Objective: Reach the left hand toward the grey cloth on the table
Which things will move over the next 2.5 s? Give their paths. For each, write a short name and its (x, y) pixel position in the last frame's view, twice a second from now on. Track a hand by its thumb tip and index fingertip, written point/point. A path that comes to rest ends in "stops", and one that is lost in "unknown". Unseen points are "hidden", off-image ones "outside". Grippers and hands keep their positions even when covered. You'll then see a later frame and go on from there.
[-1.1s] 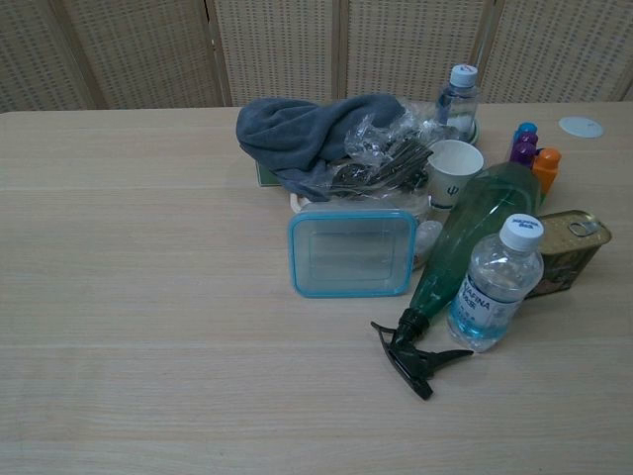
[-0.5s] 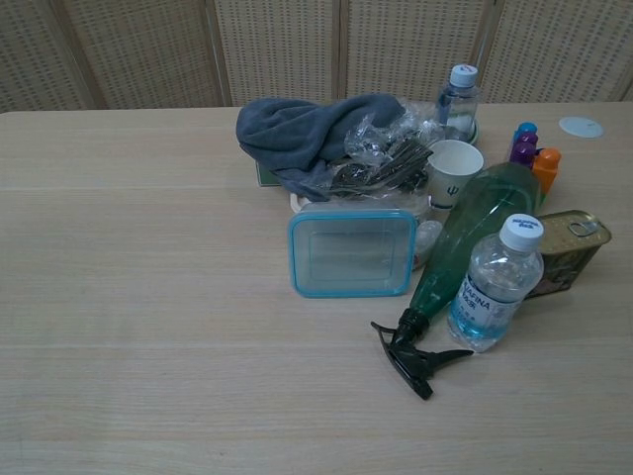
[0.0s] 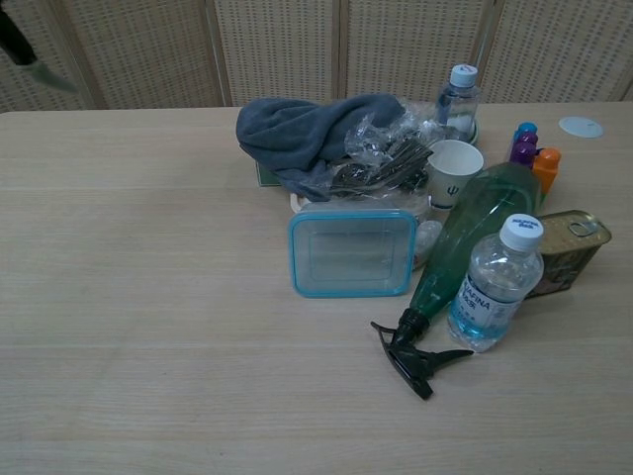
grey cloth: (309, 139) (309, 139) (308, 139) (302, 142) (293, 134) (287, 55)
left robot hand: (76, 90)/(114, 0) (184, 144)/(238, 64) (235, 160)/(281, 87) (257, 162)/(278, 123) (265, 131)/(278, 96) outside

